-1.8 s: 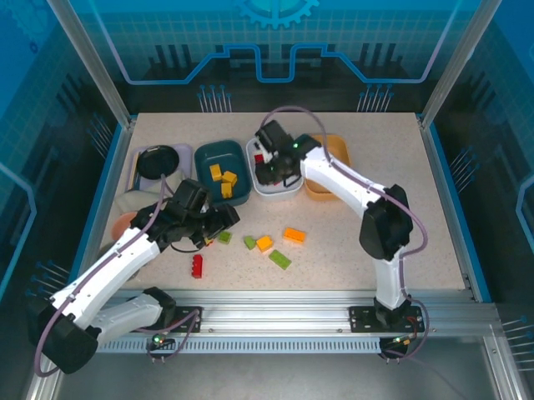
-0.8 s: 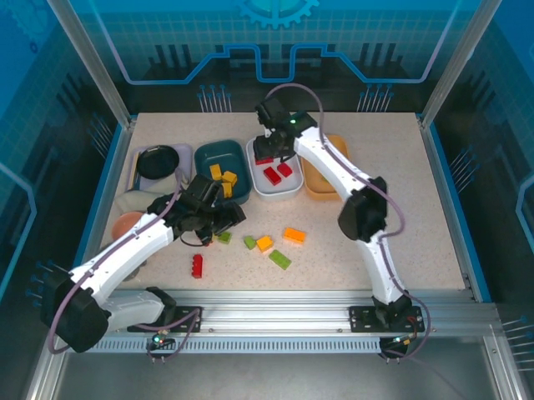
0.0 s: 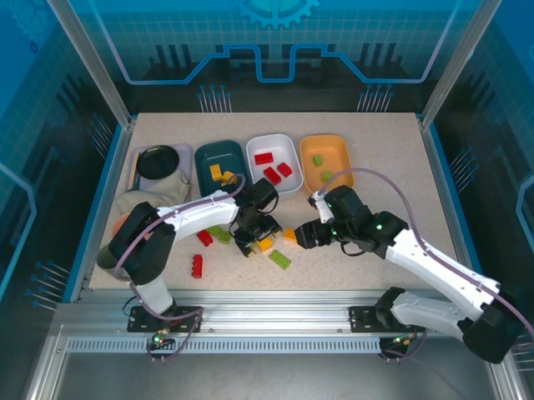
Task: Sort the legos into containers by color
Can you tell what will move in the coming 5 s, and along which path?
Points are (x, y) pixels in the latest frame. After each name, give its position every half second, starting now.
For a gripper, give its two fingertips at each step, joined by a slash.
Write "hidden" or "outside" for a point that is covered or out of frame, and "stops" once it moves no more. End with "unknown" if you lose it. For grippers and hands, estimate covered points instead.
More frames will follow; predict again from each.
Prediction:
small yellow lego brick: (264, 243) (266, 242) (261, 229) (250, 202) (239, 175) (233, 160) (233, 159) (233, 159) (233, 159) hidden hidden
small green lego brick: (249, 242) (249, 242) (249, 242) (249, 242) (249, 242) (249, 242) (249, 242) hidden hidden (327, 162) (327, 162)
robot's left gripper: (254, 252)/(274, 238) (261, 253)/(273, 244) (260, 223)/(270, 216) (226, 162)/(234, 155) (227, 166)/(240, 158) (217, 155)/(233, 143) (183, 208)/(199, 191) (179, 229)/(195, 211) (225, 218)/(243, 204) (251, 200)/(270, 188) (263, 208)/(284, 199)
robot's right gripper: (298, 234)/(317, 226) (306, 243)/(325, 235) (305, 239)/(323, 231) (284, 210)/(303, 204) (278, 206)/(297, 201) (265, 214)/(283, 204) (244, 246)/(259, 234) (250, 243)/(255, 240) (310, 172)/(317, 171) (324, 159)/(331, 158) (317, 151)/(337, 149)

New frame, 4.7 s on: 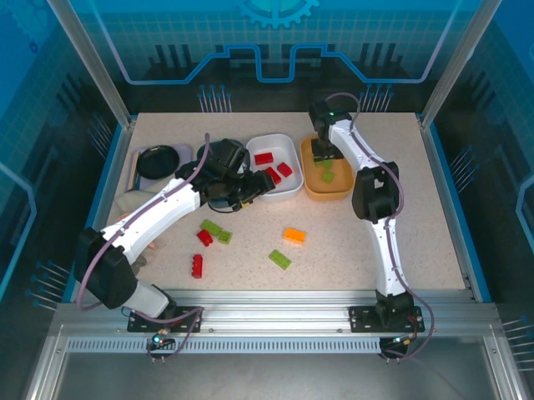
long yellow lego brick: (294, 236) (294, 236) (294, 236) (294, 235) (289, 226) (243, 187) (220, 177) (217, 183) (216, 184) stops
robot's left gripper: (252, 201)/(271, 190) (269, 219)/(290, 210) (282, 241)/(300, 224) (291, 246)/(300, 233) (289, 232)/(294, 225) (224, 183)/(231, 178) (212, 180)/(221, 179) (208, 185)/(222, 184) (192, 172)/(213, 166) (154, 212)/(180, 198) (157, 228)/(181, 213)
robot's right gripper: (322, 160)/(334, 158) (311, 163)/(333, 158) (311, 232)/(331, 222) (320, 235)/(340, 225) (318, 235)/(338, 225) (293, 225)/(313, 214) (277, 215)/(296, 207) (275, 217)/(293, 208) (246, 238)/(262, 223) (223, 251)/(238, 230) (223, 246)/(232, 233)

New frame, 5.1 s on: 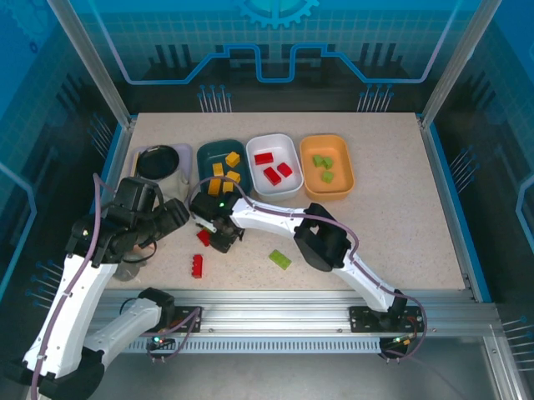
red lego brick: (204, 238) (204, 238) (204, 238) (204, 238) (204, 238) (204, 238) (202, 229) (234, 191) (267, 183) (267, 188) (267, 188)
robot's left gripper: (158, 228)/(181, 213) (190, 228)/(210, 214) (246, 213)/(266, 203) (215, 224)/(239, 211) (189, 245)/(209, 229) (196, 244)/(209, 235) (195, 245)/(203, 240) (236, 184)/(245, 181) (262, 184)/(271, 182) (263, 183)/(276, 180) (219, 185)/(240, 172)
robot's right gripper: (224, 246)/(232, 233) (251, 225)/(256, 219) (321, 181)/(329, 180) (315, 185)/(332, 185) (277, 203)/(296, 196) (265, 223)/(282, 216) (263, 218)/(279, 211) (295, 178)/(313, 179) (307, 184)/(325, 186) (309, 189)/(327, 191) (262, 222)/(280, 210)

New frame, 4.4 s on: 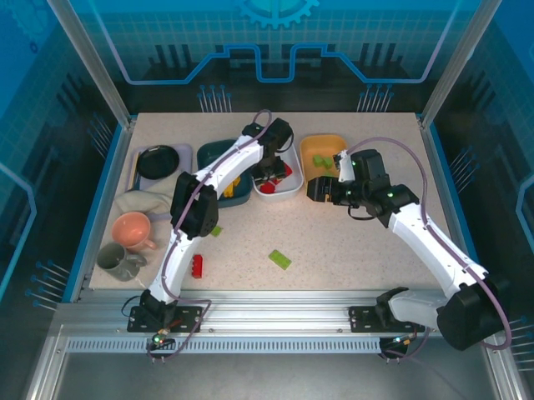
long green lego brick: (211, 227) (211, 227) (211, 227) hidden hidden hidden hidden (318, 178) hidden (317, 179) hidden
long red lego brick: (197, 266) (197, 266) (197, 266) (197, 266) (197, 266) (197, 266) (197, 266) (197, 266) (197, 266) (199, 261) (212, 232)
robot's left gripper: (263, 183)/(276, 180) (225, 183)/(246, 171) (168, 243)/(188, 224) (163, 252)/(185, 233) (166, 251)/(187, 232) (228, 217)/(250, 206) (260, 198)/(282, 189) (233, 212)/(259, 203) (180, 262)/(206, 252) (194, 266)/(203, 263) (215, 207)/(221, 204)
robot's right gripper: (309, 189)/(327, 191) (266, 219)/(284, 208) (213, 244)/(228, 226) (210, 238)/(219, 228) (218, 236)/(224, 230) (302, 181)/(311, 180) (313, 180)/(321, 180) (310, 178)/(326, 178) (254, 220)/(269, 210) (250, 241)/(262, 231) (273, 201)/(289, 197)

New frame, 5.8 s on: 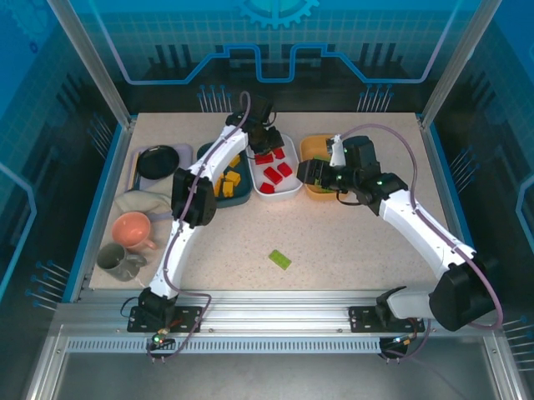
long green lego brick: (279, 259) (279, 259) (279, 259) (280, 259) (283, 255) (309, 215) (335, 179) stops
robot's left gripper: (273, 150)/(279, 147) (277, 152)/(288, 146) (241, 158)/(258, 147) (206, 233)/(225, 221) (203, 238)/(222, 225) (227, 223)/(246, 213) (255, 194)/(274, 186) (255, 194)/(274, 186) (208, 192)/(237, 180) (165, 205)/(196, 202) (171, 183)/(199, 180)
robot's right gripper: (298, 171)/(315, 175) (303, 181)/(320, 184) (281, 244)/(298, 233) (275, 269)/(289, 254) (278, 265)/(284, 259) (306, 200)/(314, 198) (333, 182)/(341, 182) (328, 175)/(347, 176) (352, 175)/(386, 181) (365, 214)/(396, 215) (353, 185)/(382, 185)

